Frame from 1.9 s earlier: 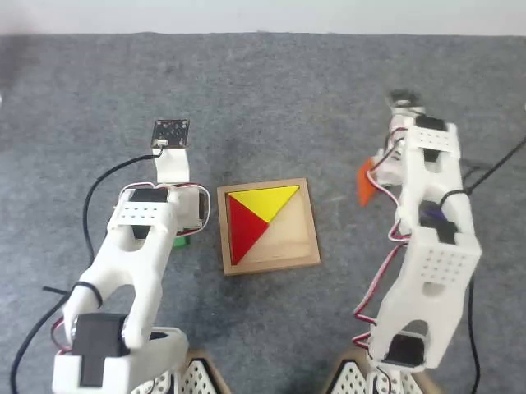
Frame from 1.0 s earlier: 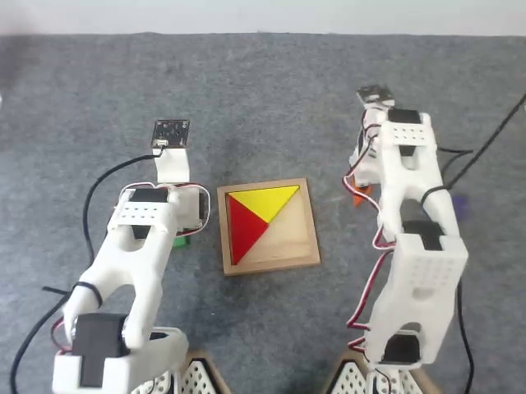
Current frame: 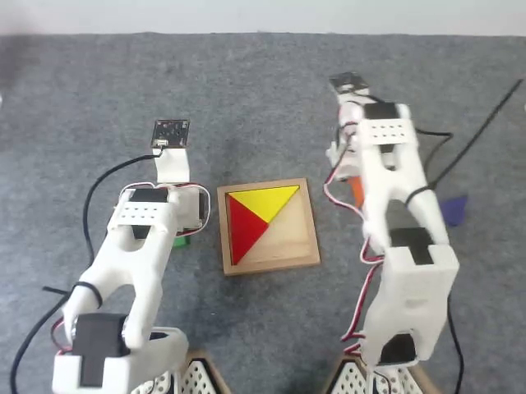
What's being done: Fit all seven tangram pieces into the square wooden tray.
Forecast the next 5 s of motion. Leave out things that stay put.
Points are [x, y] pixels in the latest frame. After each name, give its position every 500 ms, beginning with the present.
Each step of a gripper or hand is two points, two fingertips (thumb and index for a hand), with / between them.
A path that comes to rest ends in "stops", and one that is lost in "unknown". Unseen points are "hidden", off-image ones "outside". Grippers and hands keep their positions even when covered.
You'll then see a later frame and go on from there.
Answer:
orange parallelogram: [360, 185] [362, 185] hidden [362, 185] [364, 192] [373, 194] [355, 191] [341, 189] [342, 187] [342, 186] [338, 187]
right gripper: [345, 174]/[367, 170] [339, 192]/[364, 186] [316, 184]/[343, 176] [333, 193]/[362, 185] [351, 188]/[376, 184] [363, 187]/[385, 184] [345, 184]/[365, 180] [330, 183]/[350, 177] [331, 185]/[351, 178] [340, 179]/[360, 174] [337, 183]/[358, 178]

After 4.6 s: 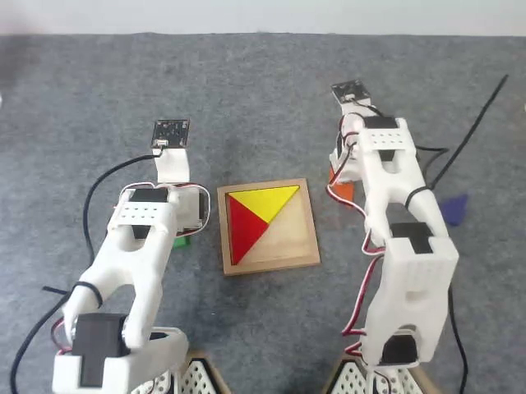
orange parallelogram: [342, 185] [337, 187] [332, 189] [331, 189] [319, 190] [322, 189] [335, 188] [333, 192] [323, 196] [302, 212] [295, 217]
right gripper: [342, 177]/[362, 172] [336, 184]/[356, 179] [330, 191]/[350, 186] [343, 193]/[362, 188] [322, 198]/[344, 192] [309, 198]/[332, 191] [322, 194]/[344, 187] [321, 191]/[342, 183] [311, 195]/[332, 189] [289, 211]/[311, 204] [281, 212]/[305, 204]

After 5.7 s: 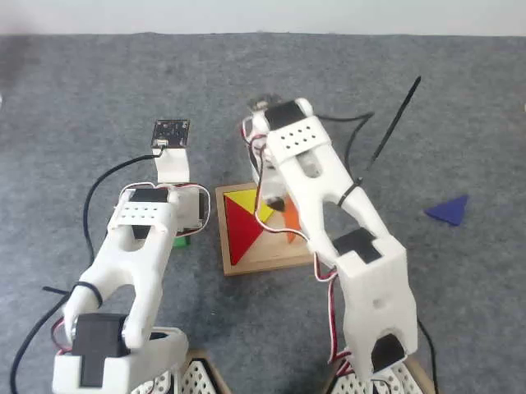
orange parallelogram: [292, 219] [292, 219] [291, 219] [289, 222] [290, 222] [293, 220] [297, 214] [299, 211] stops
left gripper: [170, 218]/[180, 218] [170, 218]/[180, 218] [170, 218]/[180, 218] [170, 218]/[180, 218] [170, 218]/[180, 218] [170, 218]/[180, 218] [170, 218]/[180, 218] [170, 218]/[180, 218] [161, 214]/[172, 213] [146, 206]/[158, 205] [134, 198]/[154, 200]
right gripper: [278, 207]/[302, 200] [284, 205]/[306, 200] [291, 203]/[311, 198] [298, 200]/[316, 195] [295, 217]/[312, 211] [290, 224]/[306, 218] [294, 212]/[310, 206] [338, 192]/[356, 188] [381, 200]/[400, 199] [400, 226]/[418, 228] [391, 245]/[410, 245]

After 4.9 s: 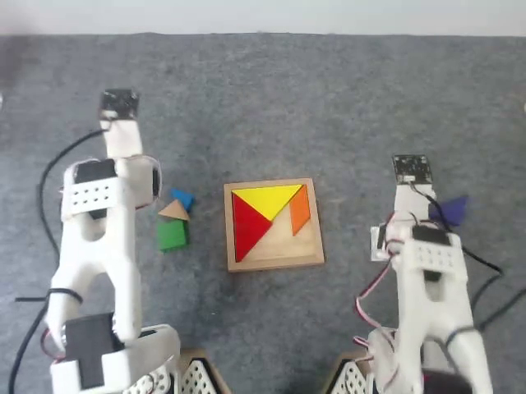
small tan triangle: [174, 211] [174, 211] hidden hidden [302, 116] [302, 116] hidden hidden hidden [302, 116] [302, 116]
green square: [173, 235] [173, 235] [173, 235] [171, 242] [170, 247] stops
left gripper: [131, 195]/[148, 194] [143, 208]/[180, 224] [157, 201]/[191, 218] [160, 200]/[180, 211] [160, 188]/[180, 192] [165, 175]/[194, 174] [168, 185]/[197, 181] [170, 187]/[202, 184] [173, 190]/[207, 187] [174, 190]/[208, 187] [185, 175]/[218, 175]
right gripper: [390, 245]/[409, 245] [394, 249]/[414, 248] [394, 249]/[414, 248] [394, 249]/[414, 248] [394, 241]/[414, 241] [361, 193]/[381, 191] [300, 136]/[320, 132] [284, 133]/[303, 128] [287, 131]/[307, 128] [303, 124]/[322, 120] [332, 124]/[351, 119]

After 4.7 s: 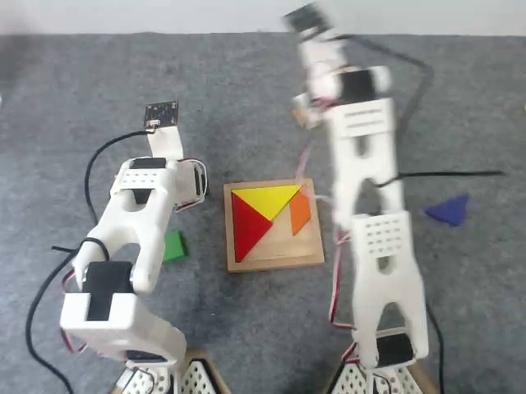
left gripper: [174, 190]/[208, 187] [192, 165]/[225, 167] [210, 140]/[243, 146] [228, 115]/[261, 126] [244, 87]/[278, 95] [280, 111]/[312, 121] [312, 120]/[346, 133] [285, 118]/[319, 129] [189, 132]/[224, 136] [141, 211]/[174, 214] [146, 219]/[178, 221]
right gripper: [311, 120]/[330, 114] [346, 126]/[365, 122] [381, 133]/[400, 130] [416, 140]/[436, 138] [398, 216]/[417, 213] [389, 245]/[408, 241] [388, 244]/[408, 240] [392, 246]/[411, 242] [394, 252]/[414, 250] [384, 258]/[404, 254] [383, 261]/[403, 259]

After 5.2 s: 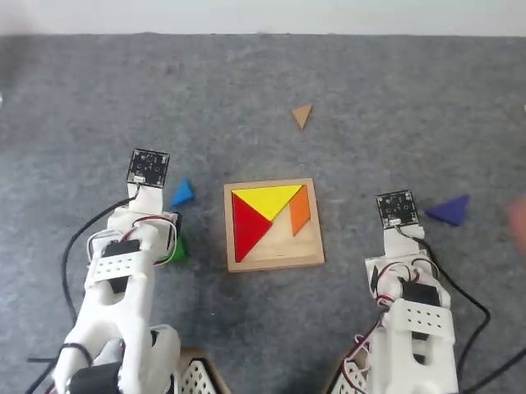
small tan triangle: [302, 116] [302, 116] [334, 195] stops
left gripper: [149, 222]/[180, 224] [149, 222]/[180, 224] [149, 222]/[180, 224] [149, 222]/[180, 224] [150, 222]/[181, 224] [142, 216]/[174, 218] [135, 208]/[171, 208] [151, 211]/[189, 208] stops
right gripper: [382, 263]/[402, 260] [382, 263]/[402, 260] [382, 263]/[402, 260] [382, 263]/[402, 260] [380, 263]/[400, 260] [382, 255]/[402, 251] [375, 226]/[395, 224] [337, 187]/[360, 190] [330, 181]/[352, 191] [323, 178]/[345, 193] [321, 182]/[342, 199]
human hand: [519, 242]/[511, 209] [310, 136]/[286, 111] [445, 154]/[427, 122] outside outside outside outside outside outside outside outside

